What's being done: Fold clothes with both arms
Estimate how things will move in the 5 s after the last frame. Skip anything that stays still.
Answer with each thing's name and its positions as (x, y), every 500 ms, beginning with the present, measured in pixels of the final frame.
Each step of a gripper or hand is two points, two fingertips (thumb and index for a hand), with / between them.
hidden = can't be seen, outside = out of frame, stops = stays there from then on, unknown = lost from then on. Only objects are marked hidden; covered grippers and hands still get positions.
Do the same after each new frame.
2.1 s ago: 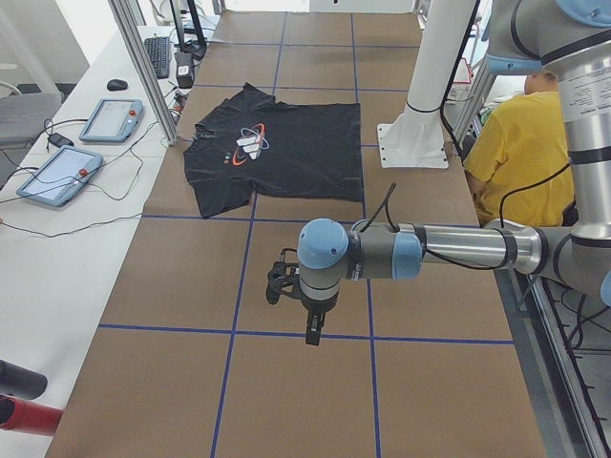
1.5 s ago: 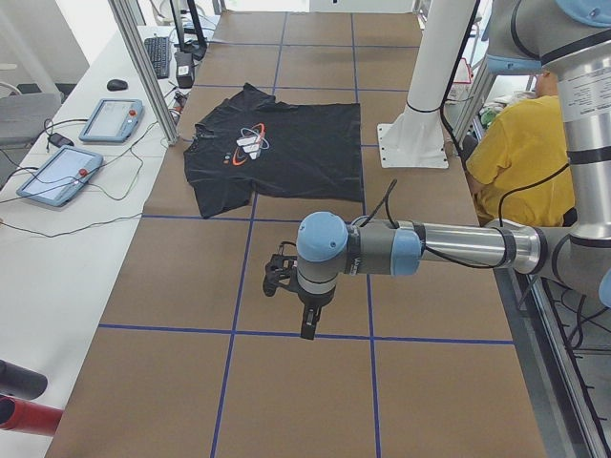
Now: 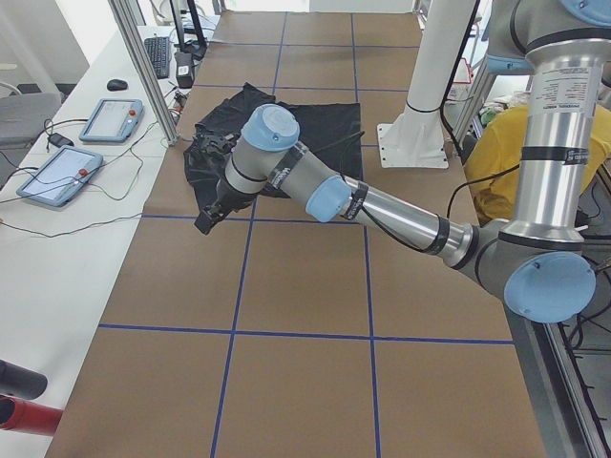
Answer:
robot's left gripper: (206, 231)/(234, 211) (202, 206)/(228, 186) (214, 199)/(237, 180) (216, 197)/(239, 178) (217, 198)/(240, 179) (218, 198)/(240, 179) (218, 199)/(240, 180) (218, 200)/(240, 181) stops
robot's right gripper: (298, 1)/outside (279, 13)/(275, 6) (262, 46)/(261, 40) (250, 77)/(251, 70) (249, 86)/(251, 79) (248, 91)/(249, 87) (247, 89)/(247, 89) (243, 84)/(243, 84) (234, 92)/(234, 92) (227, 109)/(227, 109) (227, 119)/(228, 118)

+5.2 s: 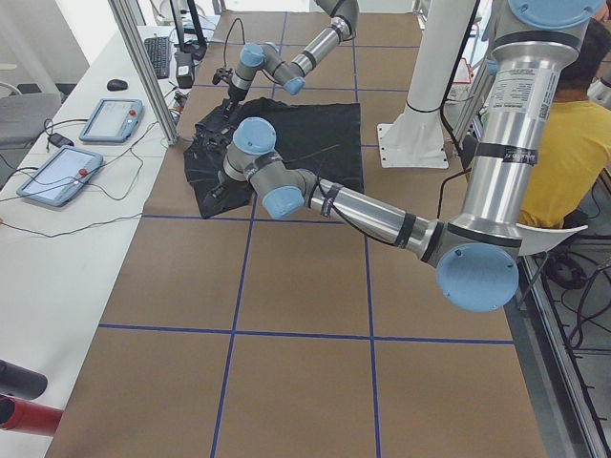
robot's left gripper: (213, 204)/(234, 185) (197, 196)/(214, 175) (191, 199)/(201, 177) (192, 213)/(199, 193) (197, 219)/(203, 201) (200, 219)/(205, 205) (201, 219)/(205, 208) (202, 216)/(204, 211) (202, 207)/(202, 207) (204, 184)/(204, 184) (215, 154)/(215, 154)
robot's right gripper: (226, 120)/(228, 118) (219, 113)/(227, 103) (238, 89)/(242, 80) (257, 69)/(258, 59) stops

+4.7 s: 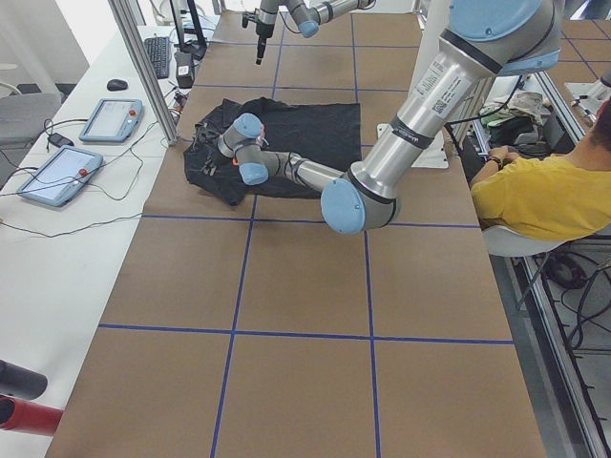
human hand on the left: (507, 153)/(505, 147) (503, 156)/(502, 150) (500, 158)/(499, 153) (501, 159)/(499, 154) (501, 160)/(499, 155) (501, 160)/(499, 155) (504, 159)/(502, 153) (507, 156)/(505, 149) (509, 150)/(506, 142) (511, 143)/(507, 134) (518, 145)/(514, 137)
robot's left gripper: (204, 172)/(204, 172) (224, 148)/(224, 148) (230, 143)/(230, 143) (225, 145)/(225, 144) (227, 141)/(232, 127) (251, 142)/(259, 124) (284, 159)/(291, 139) (322, 177)/(325, 157) (347, 190)/(348, 170) (352, 198)/(353, 179) (357, 199)/(358, 184)
robot's right gripper: (258, 65)/(259, 56) (259, 65)/(260, 56) (258, 65)/(259, 56) (258, 65)/(259, 56) (259, 65)/(261, 56) (280, 71)/(283, 63) (317, 79)/(319, 71) (337, 85)/(338, 77) stops

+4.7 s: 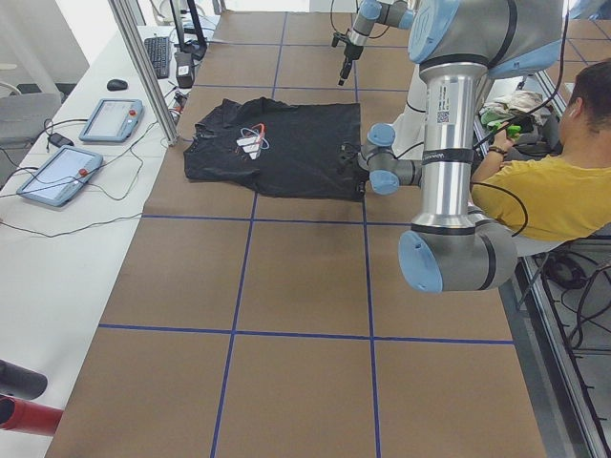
human hand on the left: (512, 141)/(508, 132) (521, 147)/(518, 139) (531, 154)/(528, 147) (535, 156)/(532, 150) (530, 155)/(526, 149) (519, 153)/(515, 147) (510, 151)/(507, 146) stops
human hand on the right: outside outside (534, 154)/(527, 150) (533, 155)/(527, 152) (527, 156)/(521, 152) (516, 153)/(509, 148) (507, 149)/(500, 145) stops
robot's left gripper: (354, 198)/(355, 181) (358, 201)/(359, 187) (359, 203)/(360, 190) (359, 202)/(359, 194) (359, 197)/(359, 195) (359, 192)/(359, 192) (358, 190)/(358, 189) stops
robot's right gripper: (340, 86)/(341, 77) (340, 86)/(341, 77) (340, 86)/(341, 77) (340, 86)/(341, 77) (340, 86)/(341, 77) (341, 87)/(343, 79) (345, 93)/(347, 85) (351, 100)/(354, 92) (355, 107)/(357, 101) stops

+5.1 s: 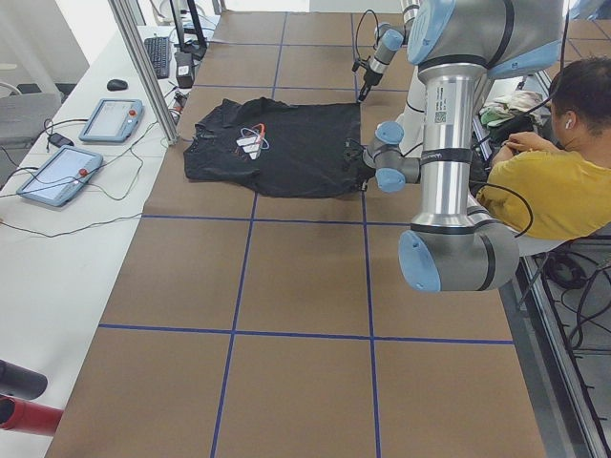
black printed T-shirt: (276, 147) (276, 146) (285, 144) (298, 141) (312, 138) (312, 140) (309, 144) (303, 143) (297, 142) (292, 141) (289, 141)
robot's left gripper: (354, 188)/(354, 187) (354, 187)/(354, 186) (355, 172)/(355, 171) (357, 150)/(357, 149) (386, 142)/(386, 141) (396, 141)/(396, 141) (352, 149)/(352, 148) (312, 145)/(313, 144) (287, 142)/(287, 142) (265, 148)/(265, 147) (253, 154)/(253, 154)
robot's right gripper: (356, 107)/(357, 106) (356, 106)/(357, 105) (353, 94)/(353, 94) (357, 76)/(357, 76) (391, 59)/(391, 58) (392, 59)/(392, 59) (368, 59)/(368, 59) (343, 61)/(343, 61) (324, 61)/(324, 60) (303, 65)/(303, 65) (282, 65)/(282, 65)

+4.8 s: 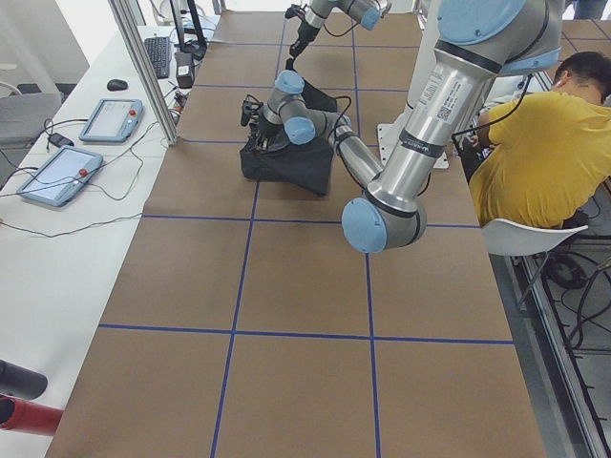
robot's left gripper: (256, 152)/(256, 151) (245, 159)/(245, 158) (237, 170)/(237, 170) (234, 184)/(234, 184) (228, 184)/(232, 178) (234, 183)/(245, 166) (270, 192)/(282, 174) (305, 199)/(313, 180) (315, 198)/(321, 180) stops
robot's right gripper: (290, 64)/(290, 64) (268, 67)/(268, 67) (259, 77)/(259, 77) (261, 84)/(262, 84) (262, 87)/(265, 84) (263, 85)/(269, 75) (269, 79)/(275, 70) stops

